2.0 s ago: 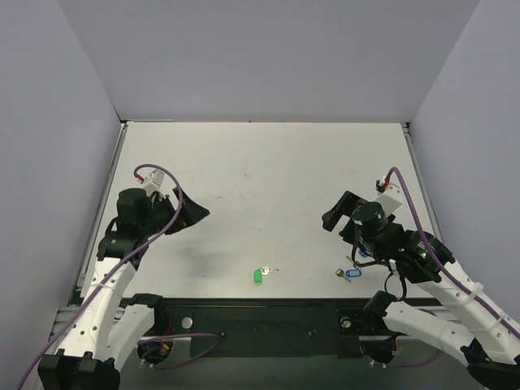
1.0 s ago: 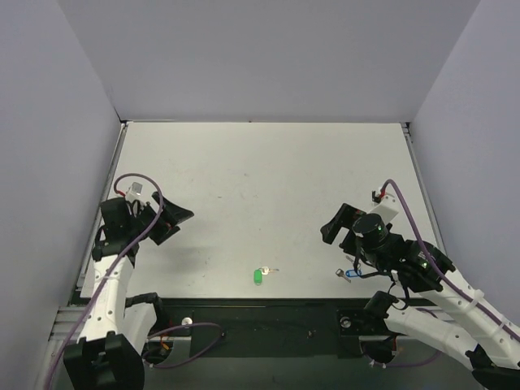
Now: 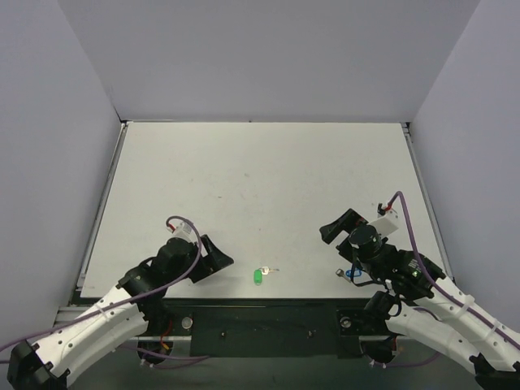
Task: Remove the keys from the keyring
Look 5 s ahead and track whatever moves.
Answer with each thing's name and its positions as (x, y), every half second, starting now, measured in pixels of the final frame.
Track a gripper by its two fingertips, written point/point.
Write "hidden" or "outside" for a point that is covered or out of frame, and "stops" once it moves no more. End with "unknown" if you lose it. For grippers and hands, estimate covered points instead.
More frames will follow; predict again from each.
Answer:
keyring with silver key and green tag: (262, 274) (262, 274) (262, 274) (262, 274) (263, 272) (264, 269) (265, 267) (262, 260) (266, 248) (267, 239) (268, 230)
robot's left gripper: (215, 268)/(231, 260) (233, 279)/(248, 272) (243, 277)/(255, 271) (251, 279)/(260, 274) (254, 278)/(256, 277) (256, 278)/(256, 278) (261, 273)/(261, 273) (258, 265)/(258, 265) (262, 252)/(262, 252) (262, 244)/(262, 244) (263, 235)/(263, 235)
robot's right gripper: (322, 229)/(344, 245) (322, 231)/(344, 247) (323, 230)/(344, 247) (323, 231)/(344, 248) (323, 231)/(344, 248) (320, 233)/(342, 249) (300, 233)/(321, 242) (280, 227)/(292, 228) (276, 220)/(280, 211) (273, 218)/(269, 207) (274, 218)/(269, 208)

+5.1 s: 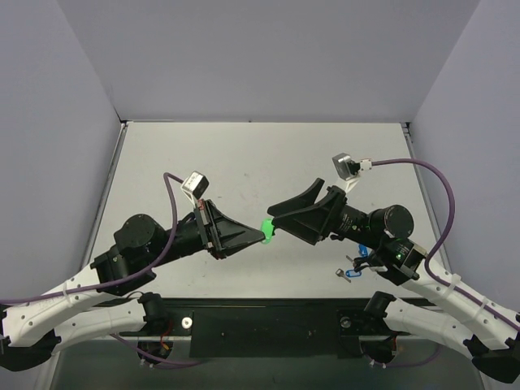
keyring with silver key and green tag: (268, 229) (269, 226) (267, 222) (265, 221) (264, 220) (263, 220) (262, 221) (263, 222) (274, 232) (271, 266) (267, 280)
robot's left gripper: (263, 234)/(263, 234) (264, 229)/(264, 229) (263, 226)/(263, 226) (260, 224)/(260, 224) (259, 223)/(259, 223) (258, 223)/(258, 223) (258, 225)/(258, 225) (257, 224)/(257, 224) (241, 236)/(240, 229) (239, 229)/(244, 237) (250, 252)/(252, 264)
robot's right gripper: (273, 218)/(269, 208) (273, 220)/(270, 212) (272, 221)/(270, 214) (273, 218)/(271, 214) (268, 217)/(267, 213) (266, 215)/(265, 212) (264, 215)/(262, 212) (264, 215)/(263, 214) (270, 227)/(269, 226) (270, 262)/(269, 261) (265, 277)/(265, 276)

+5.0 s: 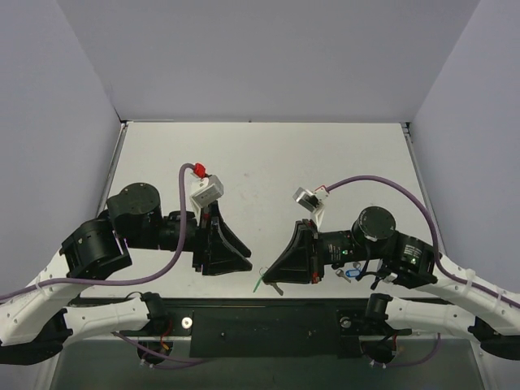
keyring with silver key and green tag: (266, 281) (264, 283) (260, 285) (257, 287) (256, 284) (255, 268) (254, 258) (253, 255) (253, 261) (257, 276) (258, 281)
robot's left gripper: (249, 253)/(251, 265) (253, 262)/(254, 270) (254, 266)/(254, 270) (252, 273)/(252, 273) (251, 273)/(251, 273) (252, 252)/(252, 252) (248, 241)/(248, 241) (246, 237)/(246, 237) (231, 231)/(236, 237) (237, 249)/(241, 258) (241, 263)/(242, 272)
robot's right gripper: (264, 277)/(264, 276) (258, 280)/(258, 279) (253, 281)/(253, 279) (252, 282)/(252, 280) (252, 282)/(252, 280) (253, 259)/(254, 258) (251, 248)/(252, 246) (250, 244)/(251, 243) (252, 253)/(253, 252) (252, 271)/(253, 269) (255, 275)/(255, 273)

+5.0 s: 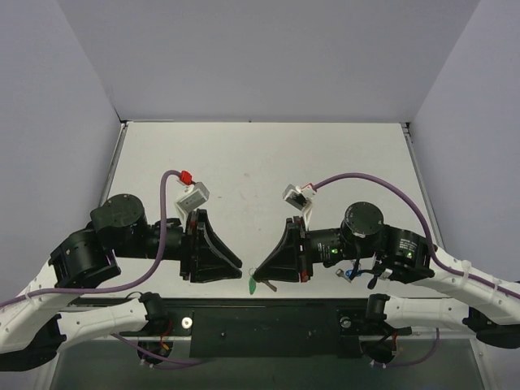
keyring with silver key and green tag: (258, 281) (258, 283) (256, 286) (256, 288) (252, 277) (248, 267) (244, 255) (243, 250) (255, 262) (266, 266) (269, 266)
robot's left gripper: (241, 263)/(242, 272) (251, 266)/(252, 272) (250, 268)/(251, 274) (250, 277)/(250, 277) (248, 270)/(248, 270) (247, 257)/(247, 257) (245, 241)/(245, 241) (238, 235)/(238, 235) (219, 228)/(235, 227) (201, 230)/(219, 231) (211, 235)/(231, 243)
robot's right gripper: (255, 275)/(255, 273) (251, 279)/(251, 277) (251, 280)/(251, 278) (250, 283)/(251, 281) (247, 277)/(248, 275) (243, 263)/(244, 261) (242, 246)/(243, 245) (238, 241)/(240, 240) (246, 256)/(247, 255) (267, 262)/(269, 261) (267, 254)/(269, 254)

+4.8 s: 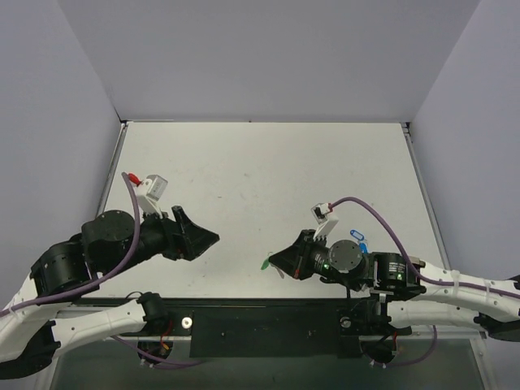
keyring with silver key and green tag: (271, 264) (266, 269) (261, 275) (256, 283) (258, 287) (258, 288) (255, 271) (255, 254) (252, 251) (252, 256) (254, 268)
robot's left gripper: (199, 232)/(219, 235) (219, 246)/(233, 258) (232, 253)/(241, 267) (241, 259)/(246, 269) (249, 270)/(251, 276) (252, 278)/(252, 278) (252, 258)/(252, 258) (249, 242)/(249, 242) (246, 238)/(246, 238) (241, 239)/(248, 243) (234, 240)/(240, 248)
robot's right gripper: (270, 257)/(272, 257) (258, 267)/(259, 266) (252, 275)/(253, 273) (252, 281)/(252, 279) (252, 282)/(252, 281) (251, 283)/(251, 281) (250, 261)/(250, 259) (247, 246)/(248, 245) (246, 243)/(246, 242) (248, 247)/(249, 246) (249, 261)/(250, 260)

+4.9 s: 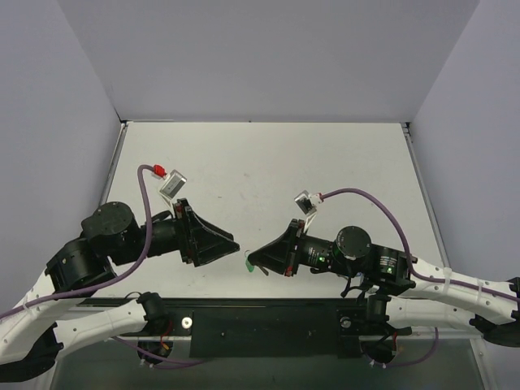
keyring with silver key and green tag: (253, 263) (255, 280) (256, 285) (256, 284) (256, 284) (253, 282) (251, 277) stops
robot's left gripper: (233, 236)/(240, 244) (241, 254)/(245, 263) (240, 268)/(242, 276) (246, 270)/(247, 276) (249, 273)/(249, 273) (249, 269)/(249, 269) stops
robot's right gripper: (249, 256)/(250, 255) (249, 279)/(249, 278) (251, 281)/(252, 279) (251, 280)/(251, 278) (249, 279)/(249, 277) (249, 284)/(251, 271) (255, 281)/(257, 272) (253, 277)/(254, 275) stops

